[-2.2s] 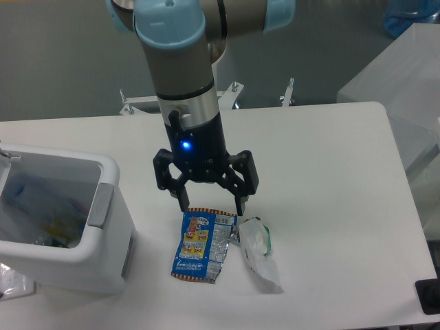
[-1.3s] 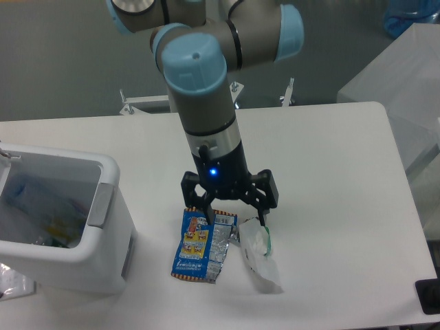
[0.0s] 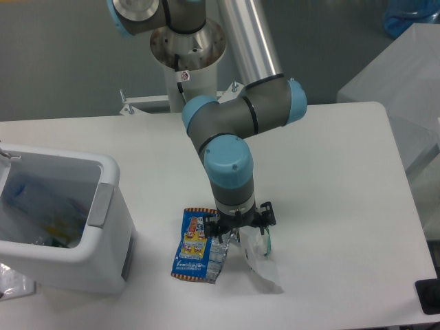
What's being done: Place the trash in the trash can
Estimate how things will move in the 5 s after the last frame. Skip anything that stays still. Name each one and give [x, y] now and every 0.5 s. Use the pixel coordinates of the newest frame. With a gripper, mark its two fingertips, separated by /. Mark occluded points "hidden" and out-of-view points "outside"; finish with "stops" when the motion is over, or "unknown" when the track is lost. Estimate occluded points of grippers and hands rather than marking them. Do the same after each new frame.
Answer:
white plastic wrapper with green trim: [259, 254] [259, 254] [259, 254] [265, 268] [261, 274] [221, 266] [131, 233] [64, 206] [71, 218] stops
gripper: [261, 230]/[223, 238] [263, 238]/[226, 246] [252, 243]/[237, 246] [251, 249]/[245, 250] [253, 259]/[247, 260] [219, 244]/[211, 245] [107, 197]/[97, 195] [10, 167]/outside [4, 165]/outside [162, 190]/[103, 181] [230, 197]/[180, 197]

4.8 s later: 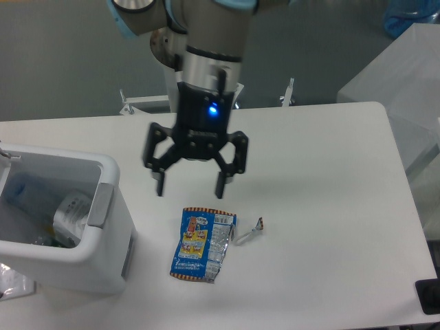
blue foil snack wrapper: [203, 245] [203, 245] [203, 245] [203, 245] [203, 245] [203, 245] [203, 245] [203, 245] [209, 247] [213, 251] [220, 270]
gripper: [219, 196]/[165, 194] [230, 201]/[182, 196] [239, 195]/[199, 186] [223, 206]/[192, 189] [209, 217]/[185, 195] [207, 219]/[184, 198] [208, 223]/[184, 201] [208, 223]/[185, 203] [204, 222]/[192, 212] [200, 220]/[199, 220] [214, 231]/[213, 231]

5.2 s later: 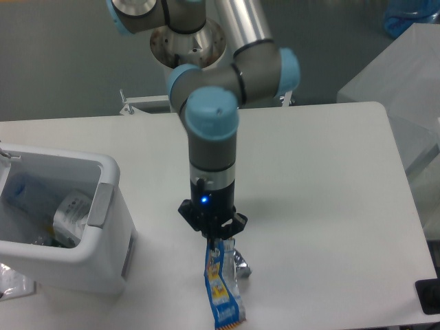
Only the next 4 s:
blue foil snack wrapper: [224, 283] [215, 274] [128, 224] [70, 202] [25, 189] [33, 200] [46, 213] [55, 221] [55, 221]
gripper: [213, 245]/[212, 245] [193, 234]/[192, 234] [97, 174]/[95, 174] outside outside [4, 148]/[0, 147] [14, 152]/outside [32, 145]/outside [186, 197]/[128, 185]

